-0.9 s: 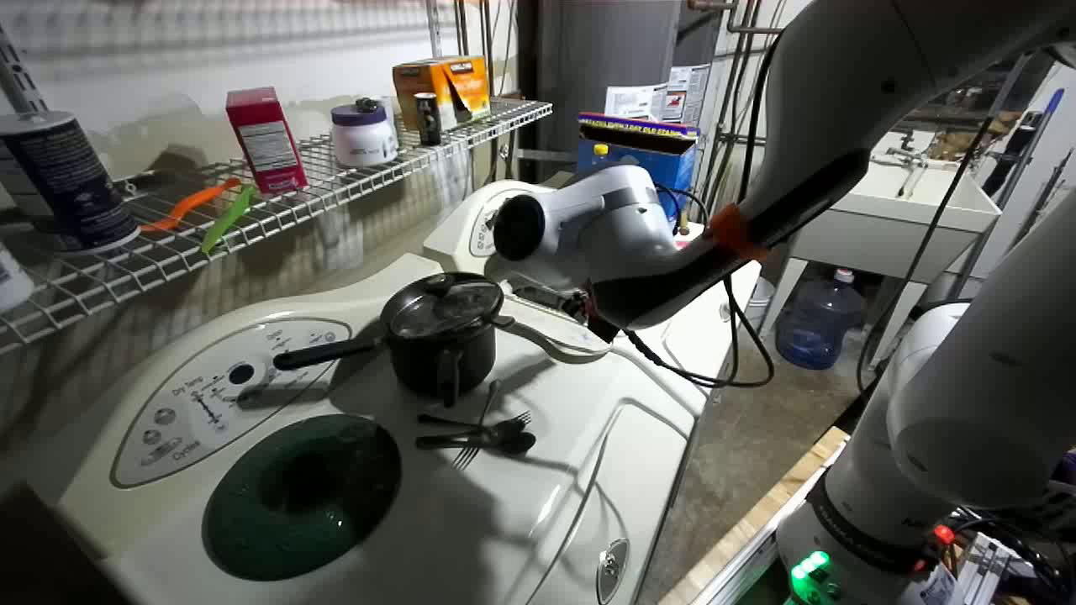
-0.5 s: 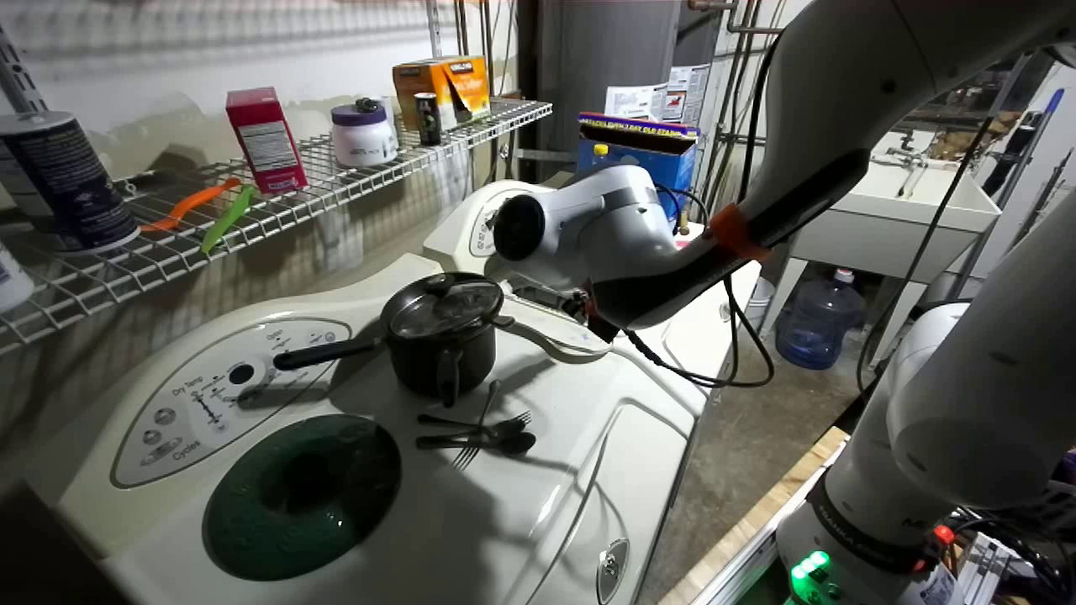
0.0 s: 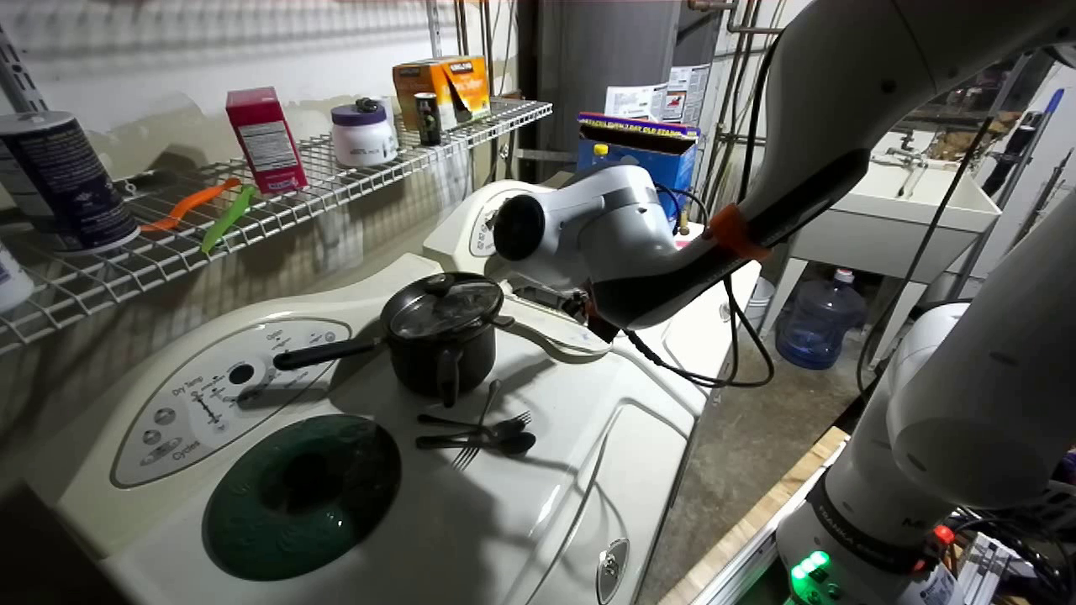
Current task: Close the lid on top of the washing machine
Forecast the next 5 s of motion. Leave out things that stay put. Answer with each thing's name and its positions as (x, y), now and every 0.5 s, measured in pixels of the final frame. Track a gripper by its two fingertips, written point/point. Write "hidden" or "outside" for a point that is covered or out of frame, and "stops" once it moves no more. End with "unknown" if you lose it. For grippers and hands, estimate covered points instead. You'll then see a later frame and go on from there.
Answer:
gripper: (626, 266)/(596, 306) (626, 266)/(596, 306) (626, 272)/(596, 312) (614, 288)/(589, 334) (591, 299)/(571, 345) (585, 311)/(566, 355) (578, 315)/(557, 358) (576, 314)/(555, 355) (579, 312)/(558, 352) (581, 301)/(559, 340) (591, 278)/(567, 314)

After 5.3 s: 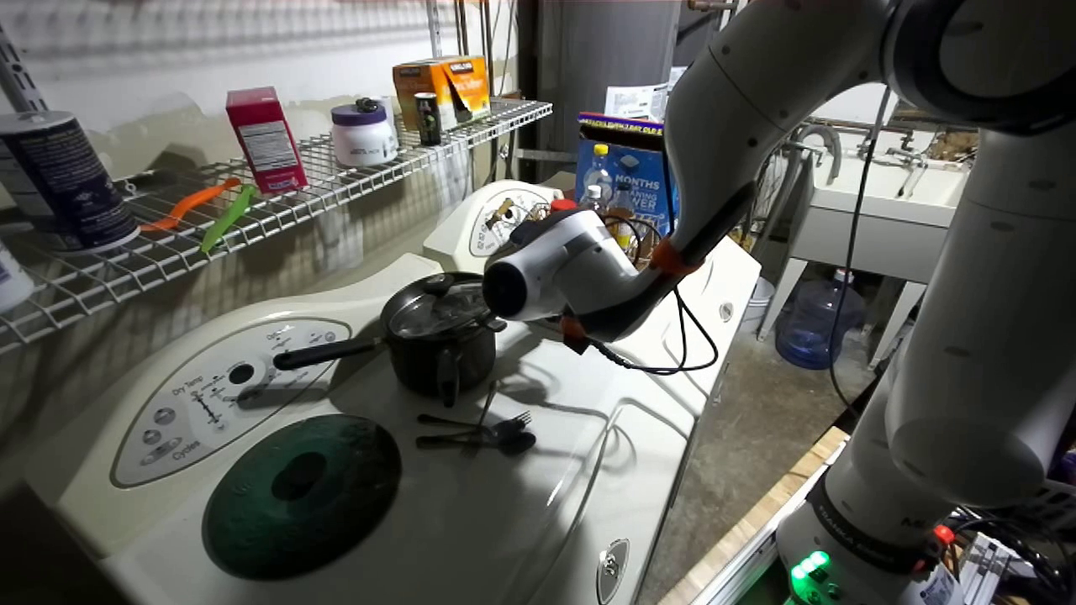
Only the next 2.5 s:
gripper: (595, 268)/(569, 303) (606, 258)/(579, 289) (611, 263)/(583, 295) (616, 252)/(589, 290) (608, 259)/(582, 300) (595, 242)/(572, 285)

